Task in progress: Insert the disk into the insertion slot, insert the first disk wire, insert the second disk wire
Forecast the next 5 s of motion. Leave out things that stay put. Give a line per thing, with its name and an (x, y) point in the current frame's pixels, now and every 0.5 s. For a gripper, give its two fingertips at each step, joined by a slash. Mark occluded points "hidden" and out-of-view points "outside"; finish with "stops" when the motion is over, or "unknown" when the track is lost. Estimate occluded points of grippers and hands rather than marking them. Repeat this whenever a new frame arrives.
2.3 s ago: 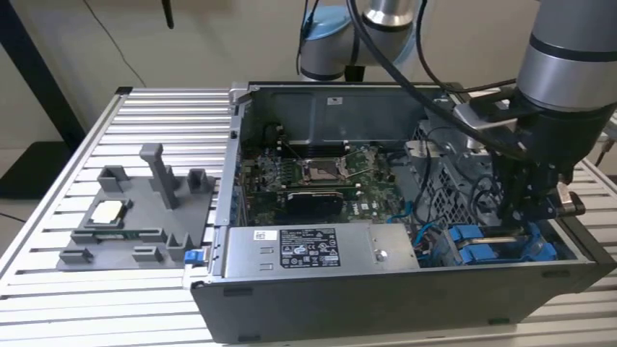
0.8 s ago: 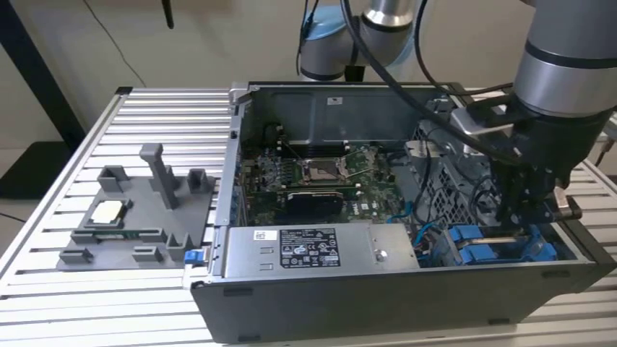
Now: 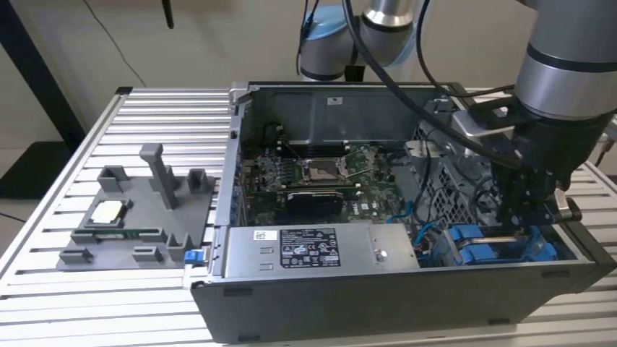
gripper: (506, 221)/(510, 227) (506, 223)/(510, 229) (508, 217)/(515, 227) (517, 205)/(524, 215) (525, 195)/(533, 205) (525, 195)/(533, 205) (526, 194)/(534, 205) (524, 192)/(532, 203) (523, 188)/(531, 198) (522, 182)/(530, 192) (525, 180)/(532, 189)

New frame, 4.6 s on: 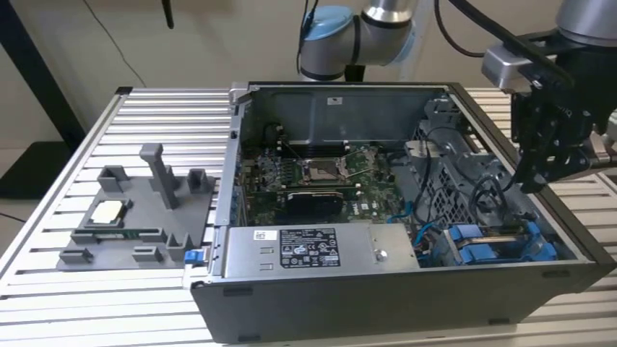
gripper: (522, 181)/(529, 191) (524, 179)/(532, 189) (526, 177)/(533, 186) (528, 174)/(536, 183) (528, 171)/(536, 180) (532, 169)/(539, 178) (537, 168)/(545, 178) (536, 171)/(543, 181) (532, 170)/(535, 174) (529, 169)/(531, 172) (528, 169)/(530, 172)

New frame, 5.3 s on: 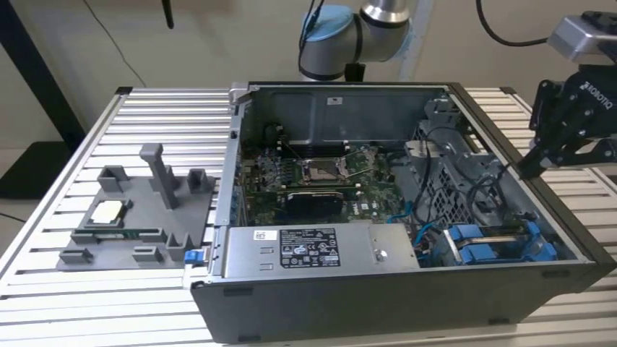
black disk cable: (488, 187) (485, 189) (482, 192) (479, 194) stops
gripper: (525, 169)/(528, 173) (516, 172)/(519, 176) (507, 176)/(509, 180) (498, 181)/(501, 185) (495, 189)/(497, 193) (495, 189)/(497, 193) (495, 192)/(497, 196) (493, 196)/(495, 200) (493, 199)/(495, 203) (494, 203)/(497, 207) (494, 208)/(496, 211)

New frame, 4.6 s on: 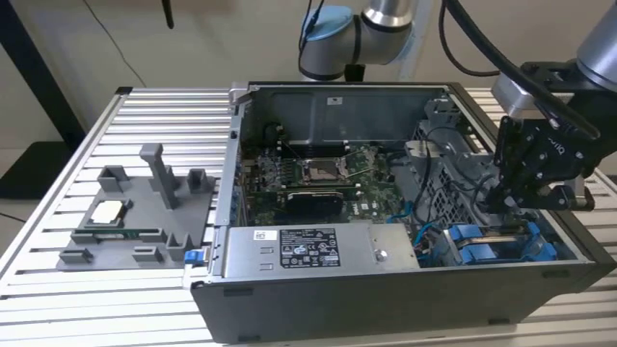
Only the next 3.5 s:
gripper: (494, 204)/(496, 208) (494, 208)/(496, 212) (496, 212)/(498, 216) (497, 216)/(499, 220) stops

